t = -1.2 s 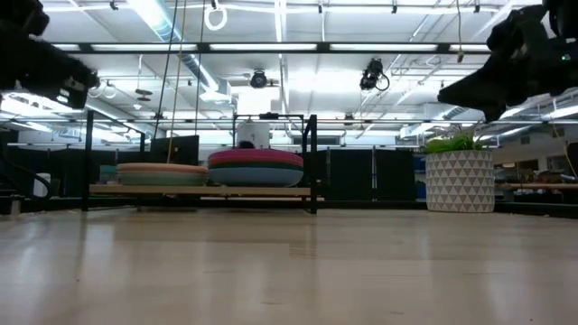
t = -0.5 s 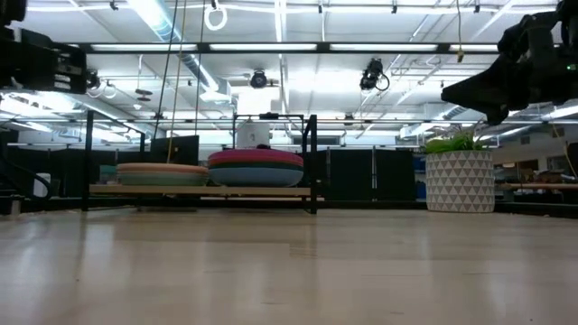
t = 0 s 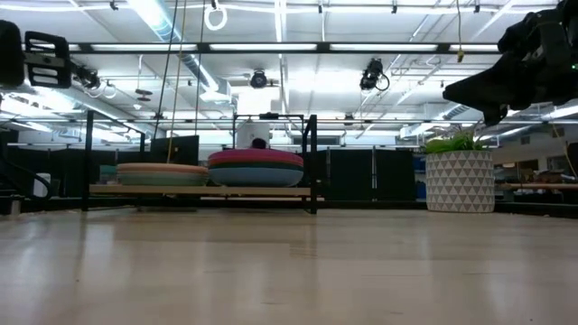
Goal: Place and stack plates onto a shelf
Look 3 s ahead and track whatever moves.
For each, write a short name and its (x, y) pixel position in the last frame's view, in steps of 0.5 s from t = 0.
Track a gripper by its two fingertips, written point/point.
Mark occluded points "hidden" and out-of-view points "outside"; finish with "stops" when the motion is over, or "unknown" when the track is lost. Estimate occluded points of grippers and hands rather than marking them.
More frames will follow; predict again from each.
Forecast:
robot's left gripper: outside (20, 53)/outside (63, 64)/(30, 51) stops

